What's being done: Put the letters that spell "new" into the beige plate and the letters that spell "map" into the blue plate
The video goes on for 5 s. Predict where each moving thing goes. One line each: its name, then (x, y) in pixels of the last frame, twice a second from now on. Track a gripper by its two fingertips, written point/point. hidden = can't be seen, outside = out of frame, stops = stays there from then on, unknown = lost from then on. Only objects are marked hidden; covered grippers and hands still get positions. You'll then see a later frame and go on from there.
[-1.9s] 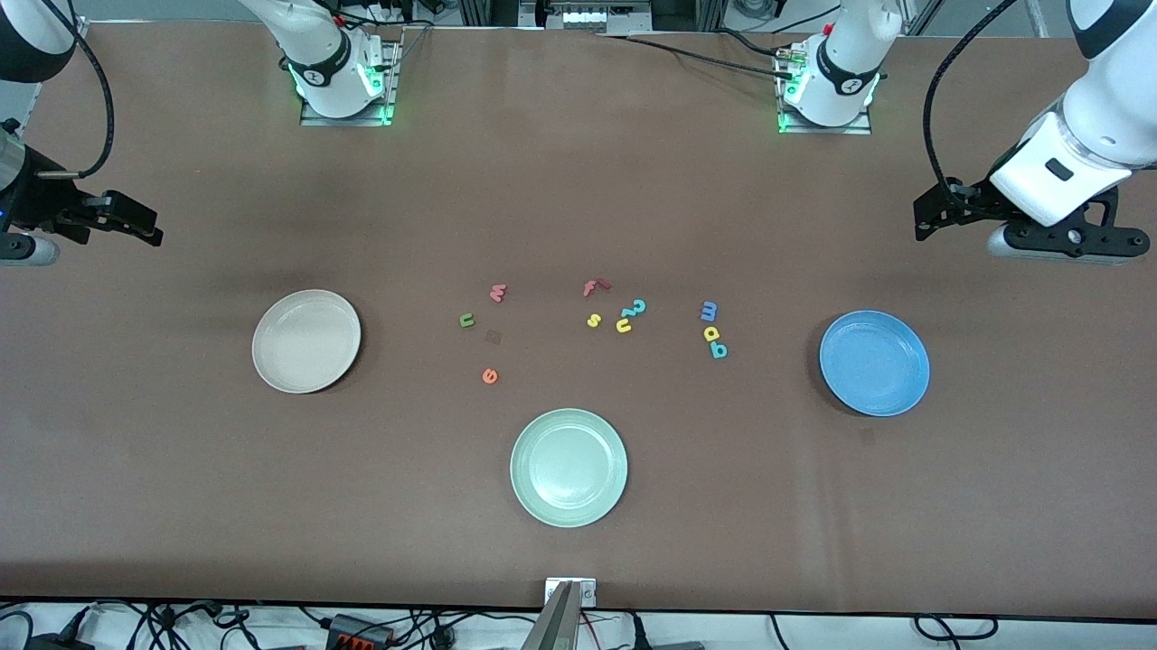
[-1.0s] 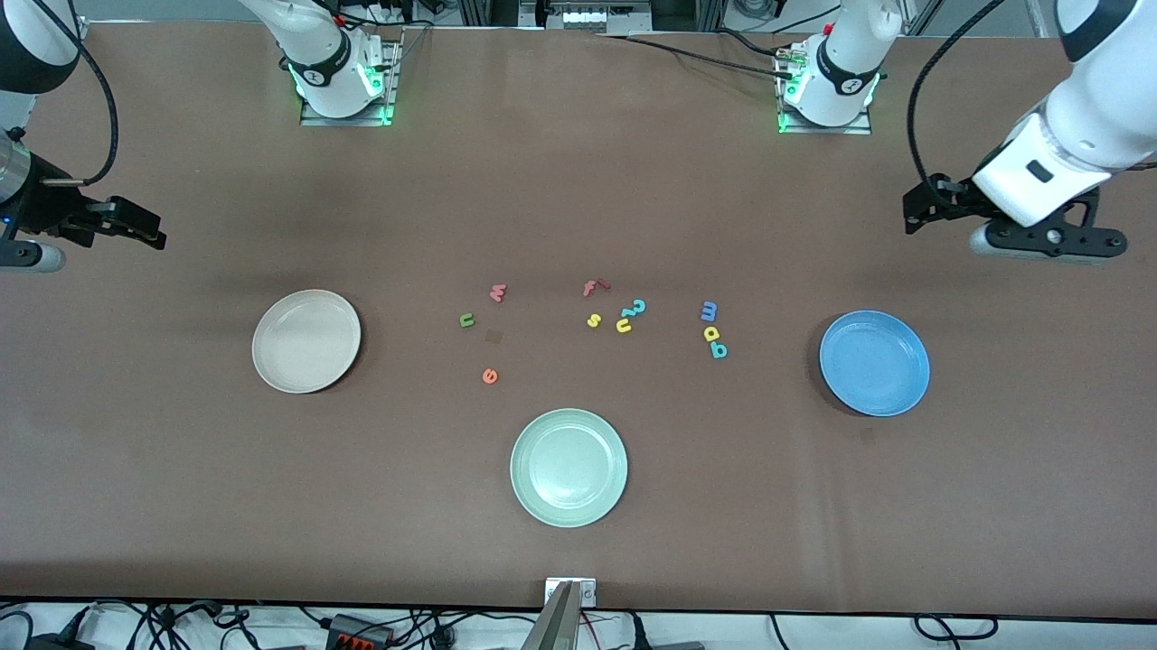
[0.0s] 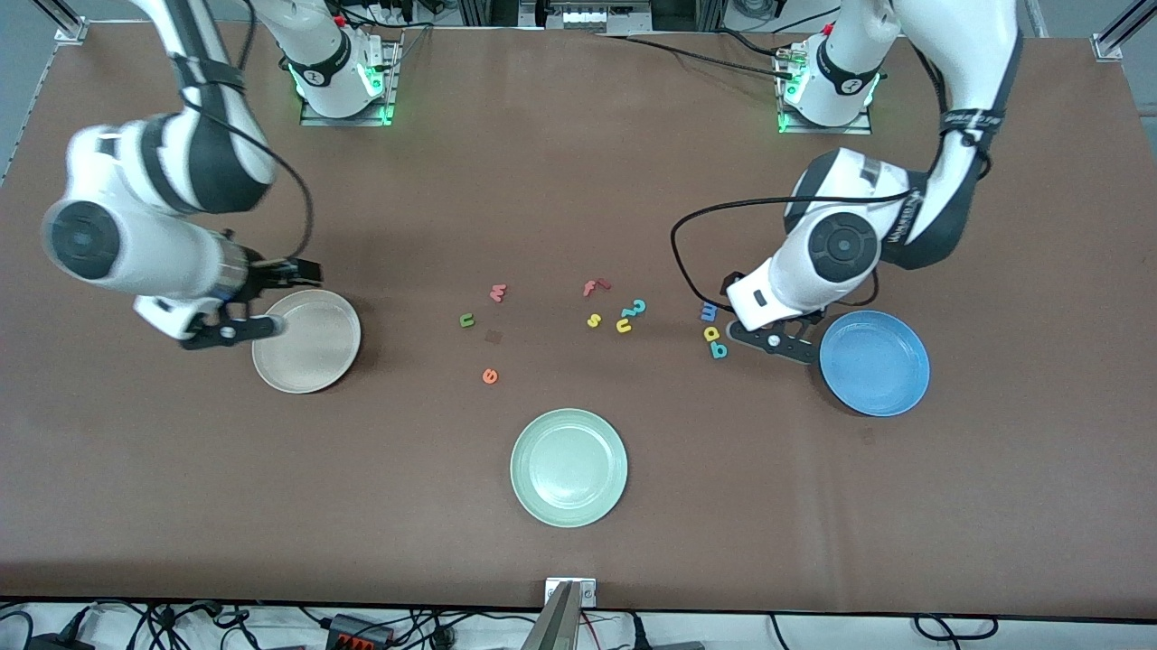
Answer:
green letter n: (466, 320) (466, 320) hidden hidden hidden hidden hidden hidden hidden hidden (306, 332)
blue letter m: (709, 311) hidden hidden hidden hidden hidden hidden hidden (850, 356) stops
robot's left gripper: (736, 299)/(786, 316) (704, 302)/(748, 319) (691, 308)/(729, 325) (695, 311)/(716, 320) (706, 307)/(719, 313) (801, 325)/(815, 331) (849, 339)/(870, 350) (780, 322)/(826, 344) (704, 325)/(752, 332) (695, 328)/(727, 333) (696, 328)/(720, 331)
robot's right gripper: (262, 291)/(316, 282) (367, 312)/(415, 299) (434, 312)/(477, 300) (443, 320)/(477, 311) (449, 325)/(479, 317) (459, 327)/(472, 324) (389, 347)/(403, 345) (313, 334)/(327, 333) (290, 334)/(319, 332) (352, 324)/(402, 318) (438, 295)/(486, 297)

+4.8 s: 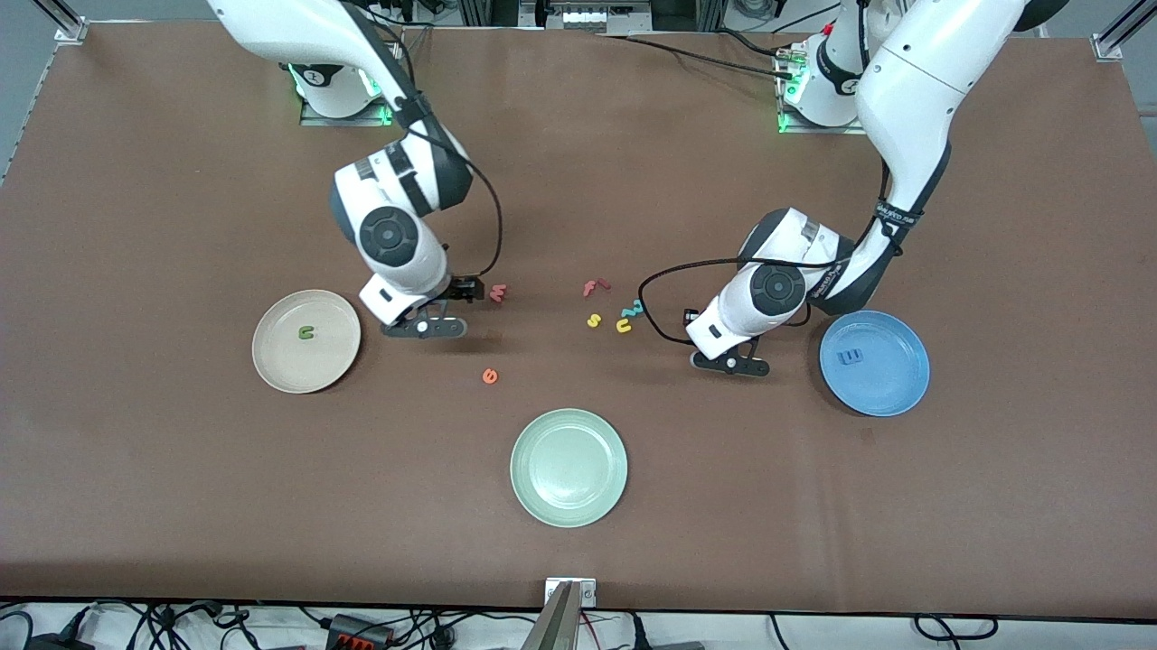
red letter w: (497, 292) (497, 292) (497, 292) (497, 292) (493, 299) hidden hidden hidden hidden hidden (331, 345)
robot's left gripper: (698, 328)/(722, 332) (696, 330)/(717, 333) (718, 325)/(732, 327) (826, 339)/(841, 343) (828, 345)/(863, 360) (741, 333)/(788, 348) (701, 339)/(745, 345) (703, 349)/(734, 355) (721, 349)/(735, 352) (837, 346)/(852, 348) (846, 351)/(880, 357)
robot's right gripper: (417, 299)/(466, 299) (461, 290)/(506, 296) (477, 281)/(518, 292) (487, 284)/(515, 293) (495, 290)/(507, 293) (460, 310)/(472, 313) (355, 324)/(369, 325) (319, 332)/(332, 332) (311, 345)/(343, 343) (369, 360)/(419, 351) (429, 361)/(477, 360)

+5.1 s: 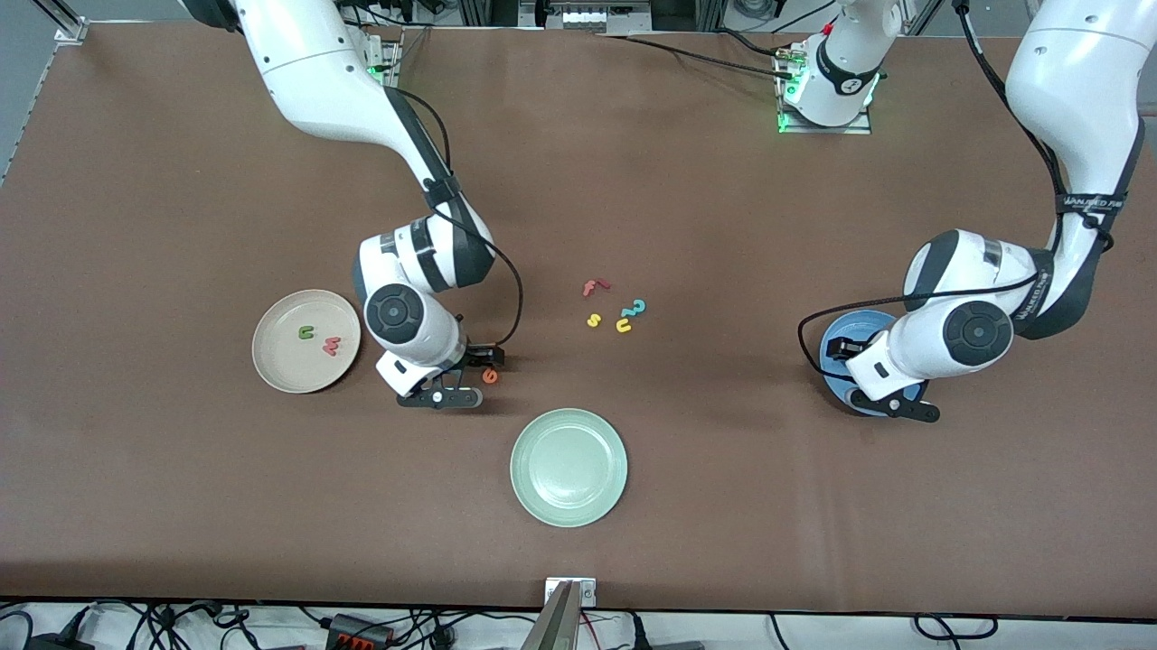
orange letter e: (490, 376) (490, 376) hidden hidden hidden hidden hidden hidden hidden hidden (331, 318)
robot's left gripper: (839, 354)/(883, 363) (891, 319)/(957, 329) (928, 269)/(1001, 270) (932, 242)/(999, 240) (931, 242)/(997, 240) (929, 238)/(998, 242) (940, 247)/(1010, 251) (942, 253)/(1012, 257) (938, 252)/(1008, 257) (917, 244)/(992, 249) (923, 245)/(996, 247)
robot's right gripper: (441, 364)/(489, 364) (464, 368)/(505, 366) (476, 374)/(502, 372) (478, 376)/(500, 375) (470, 377)/(485, 376) (371, 355)/(386, 353) (314, 323)/(328, 321) (312, 316)/(335, 312) (278, 326)/(329, 321) (175, 317)/(235, 319) (65, 288)/(129, 291)

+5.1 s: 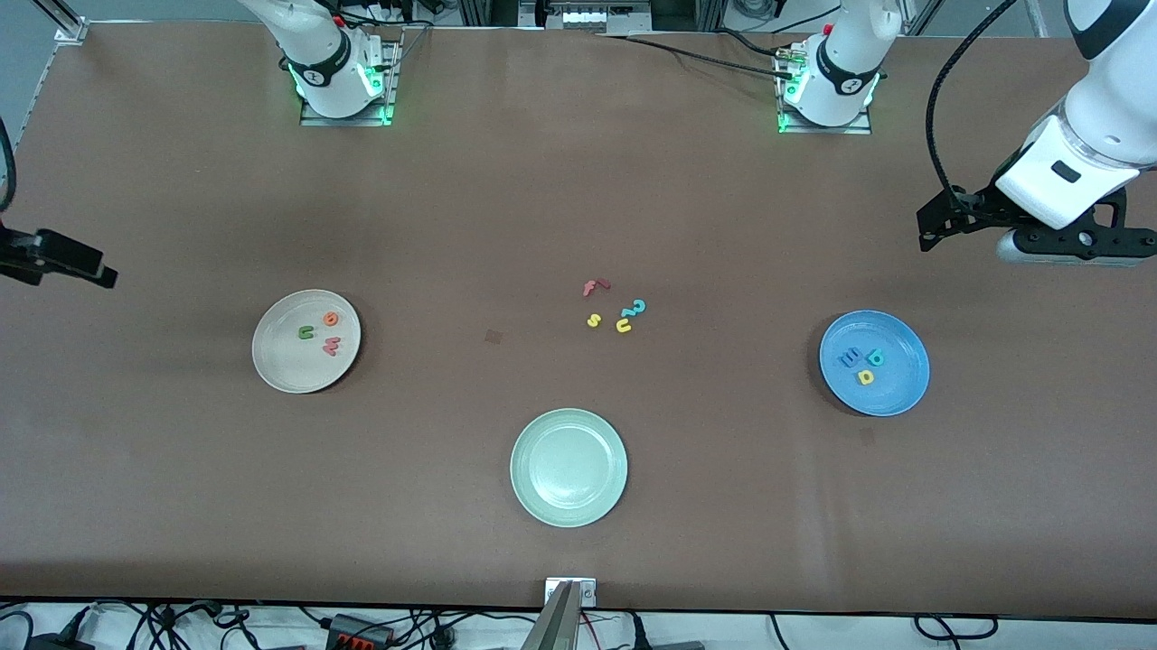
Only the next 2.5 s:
robot's right gripper: (49, 280)/(115, 283) (51, 258)/(122, 261) (69, 215)/(137, 218) stops

